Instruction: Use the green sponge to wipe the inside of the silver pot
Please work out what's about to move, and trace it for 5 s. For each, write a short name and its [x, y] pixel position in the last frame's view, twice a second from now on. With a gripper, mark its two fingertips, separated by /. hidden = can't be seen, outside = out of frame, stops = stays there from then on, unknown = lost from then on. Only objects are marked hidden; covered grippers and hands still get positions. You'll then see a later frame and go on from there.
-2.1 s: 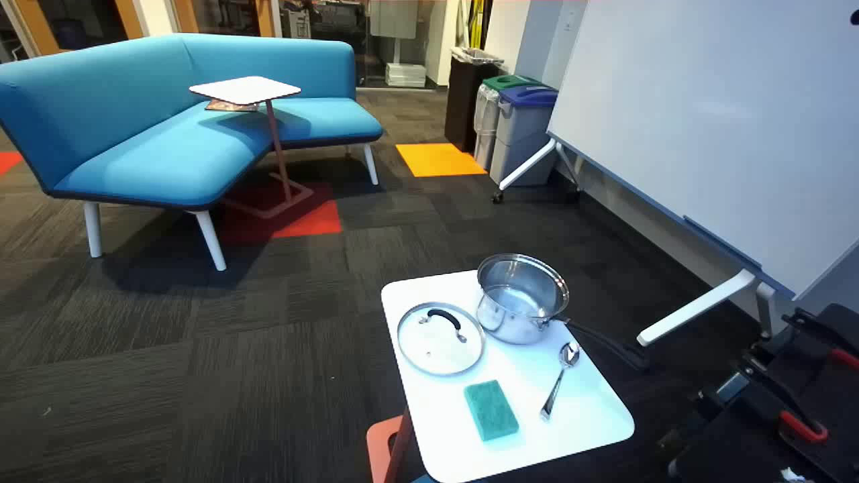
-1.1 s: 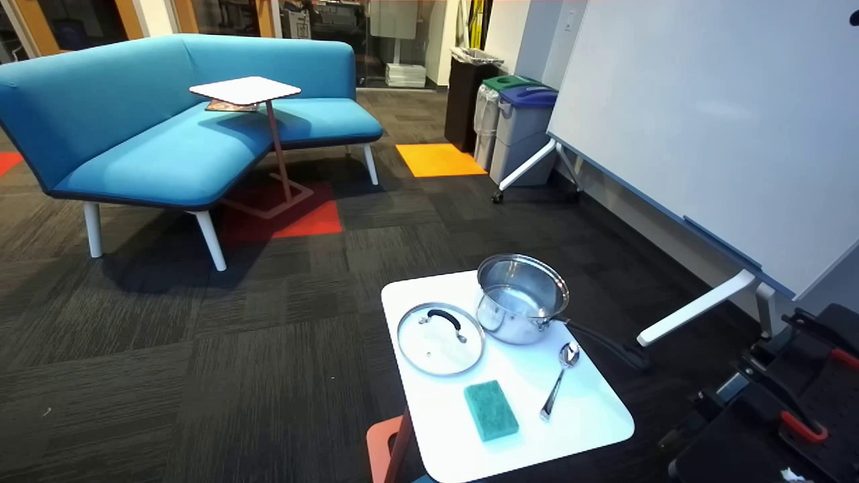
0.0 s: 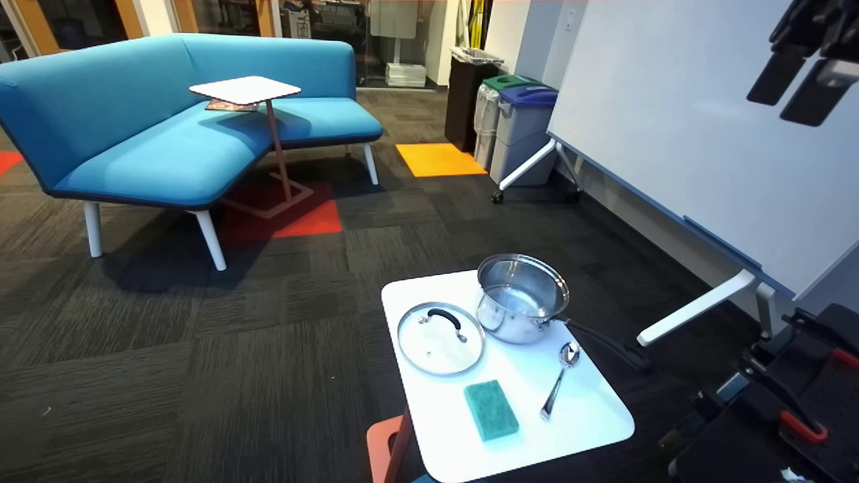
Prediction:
green sponge: [491, 411] [491, 411] [491, 411] [491, 411] [491, 411] [491, 411] [491, 411] [491, 411] [486, 410] [490, 384] [503, 341]
gripper: [755, 102]/[792, 119] [706, 131]/[732, 159] [640, 239]/[649, 290] [599, 326]/[583, 384] [564, 360]/[535, 414] [515, 367]/[478, 410] [498, 384]/[458, 421] [496, 400]/[452, 428] [494, 401]/[454, 419] [481, 404]/[465, 410] [471, 379]/[466, 381]

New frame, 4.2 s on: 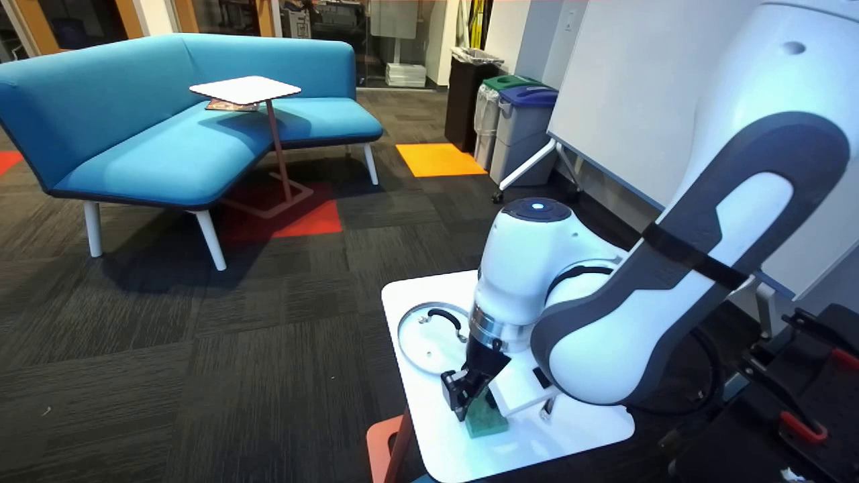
green sponge: [483, 409] [495, 366] [507, 324] [516, 292] [529, 279] [535, 278] [531, 285] [528, 292] [525, 298] stops
gripper: [489, 402]/[458, 414] [475, 403]/[468, 406] [487, 349]/[482, 351] [516, 288]/[511, 289] [528, 280]/[523, 281] [540, 267]/[535, 268] [529, 293]/[525, 294] [525, 299]/[521, 299] [525, 298]/[520, 298] [515, 301]/[511, 301] [513, 311]/[509, 311]

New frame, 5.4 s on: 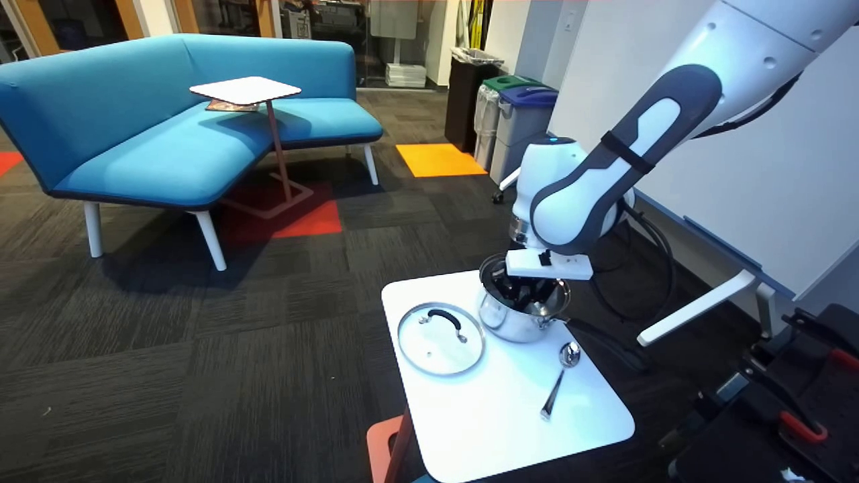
green sponge: [522, 307] [517, 306] [519, 304] [524, 301] [522, 298] [518, 297] [516, 291] [519, 277] [532, 262] [530, 285] [522, 319]
gripper: [519, 312]/[514, 312] [513, 310]/[509, 310] [511, 310]/[507, 310] [517, 304]/[512, 304] [513, 306]/[509, 305] [511, 307]/[507, 306] [516, 298]/[512, 296] [522, 280]/[518, 278] [533, 262]/[529, 260] [535, 282]/[531, 282] [519, 324]/[515, 325]

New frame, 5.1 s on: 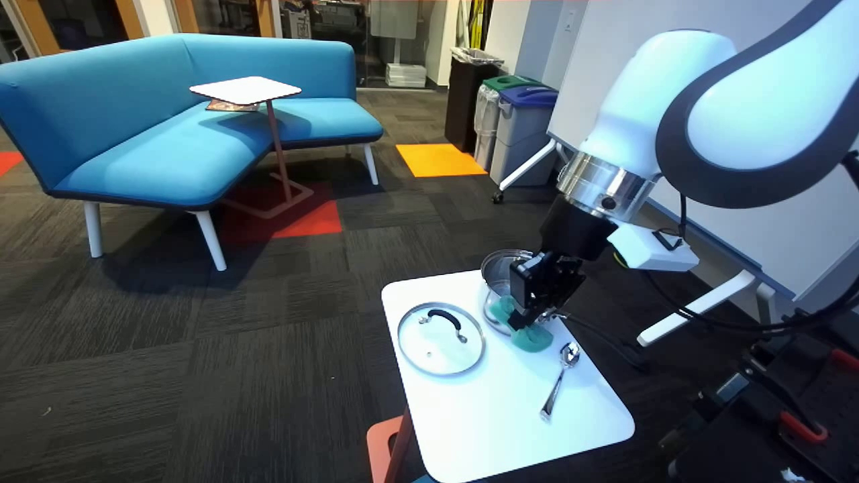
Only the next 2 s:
green sponge: [521, 323] [509, 357] [476, 386] [473, 387] [481, 378]
gripper: [519, 325]/[515, 325] [510, 354]/[506, 355] [471, 390]/[467, 393] [465, 390]/[461, 392] [479, 371]/[459, 383]

